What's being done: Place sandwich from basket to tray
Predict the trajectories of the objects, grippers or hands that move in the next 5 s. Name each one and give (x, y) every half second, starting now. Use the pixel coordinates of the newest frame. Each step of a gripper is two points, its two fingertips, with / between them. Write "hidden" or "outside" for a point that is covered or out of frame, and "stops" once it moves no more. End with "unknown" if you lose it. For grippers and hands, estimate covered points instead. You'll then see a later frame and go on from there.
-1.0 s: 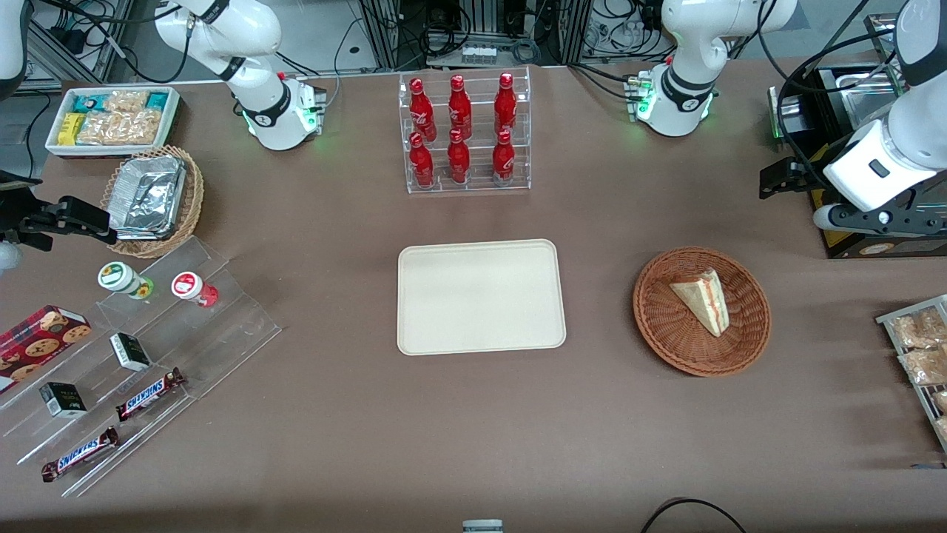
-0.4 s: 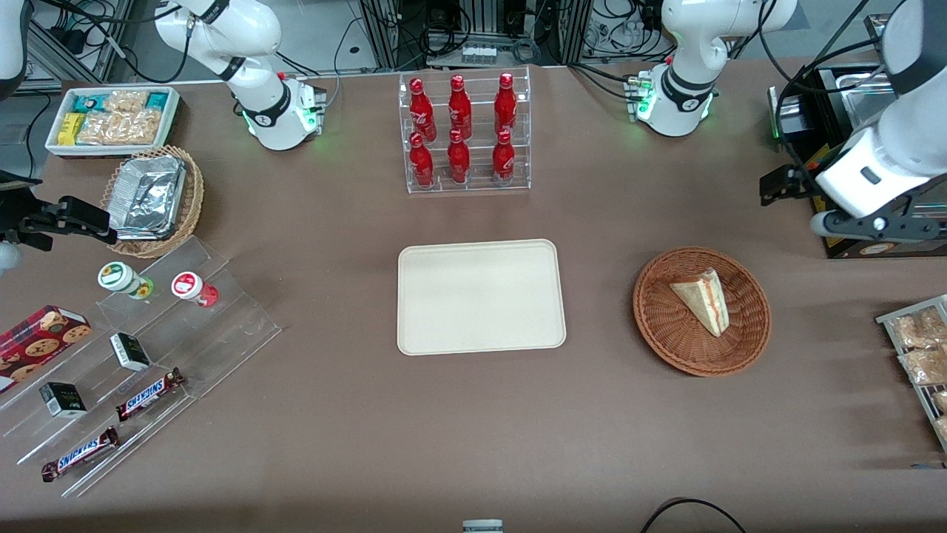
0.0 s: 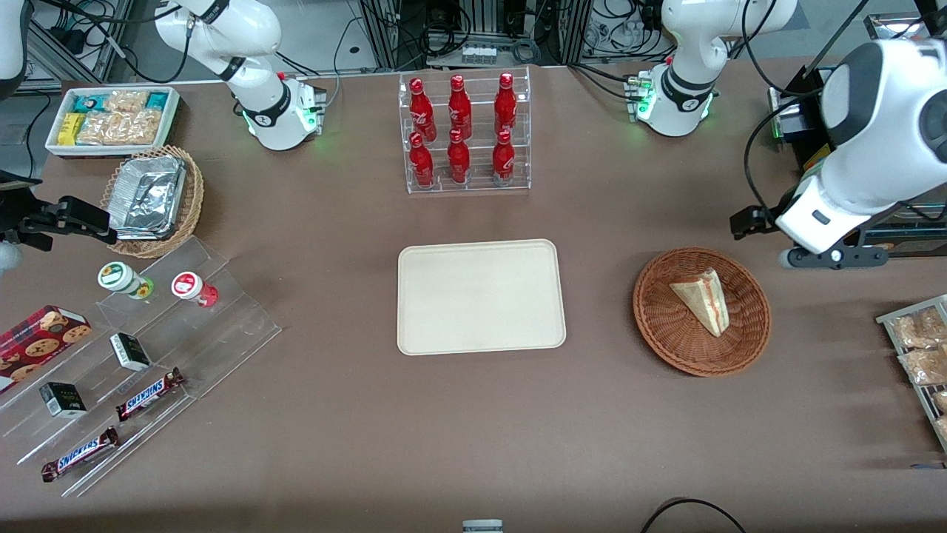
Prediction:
wrapped triangular sandwich: (703, 299) (703, 299) (703, 299) (703, 299) (703, 299) (703, 299) (704, 299) (707, 298) (661, 301) (595, 307) (530, 309)
gripper: (738, 234)/(792, 233) (719, 258)/(765, 249) (713, 274)/(751, 256) (703, 287)/(737, 267) (694, 292)/(727, 273) (687, 296)/(717, 277) (697, 290)/(708, 284) (706, 284)/(712, 280) (661, 282)/(668, 279) (587, 286)/(595, 285) (520, 289)/(527, 288)

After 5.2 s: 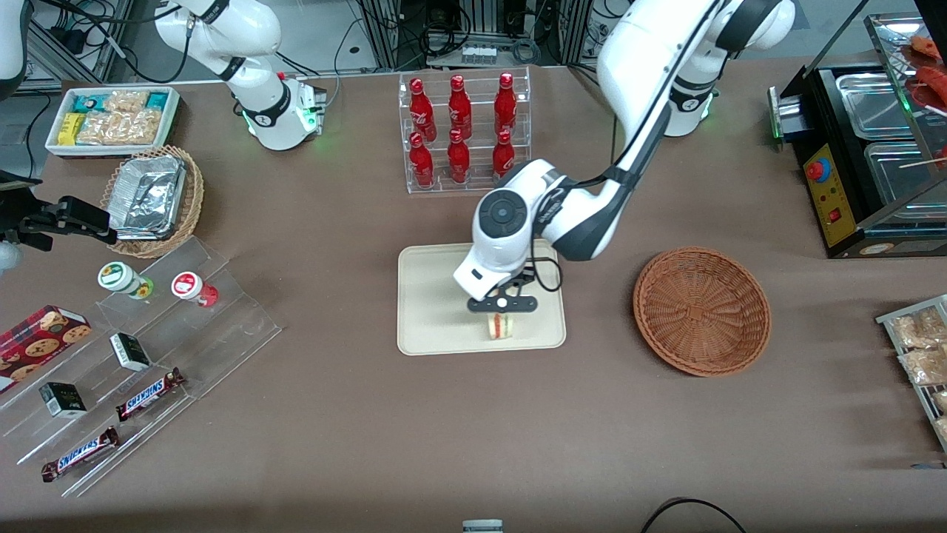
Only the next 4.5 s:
wrapped triangular sandwich: (499, 309) (478, 303) stops
gripper: (498, 288)/(505, 288) (474, 283)/(481, 283) (470, 280)/(477, 280) (472, 282)/(479, 282) (470, 283)/(482, 283) (456, 283)/(494, 282) (451, 278)/(493, 278) (472, 266)/(521, 263) (541, 297)/(592, 290) (624, 302)/(677, 296)

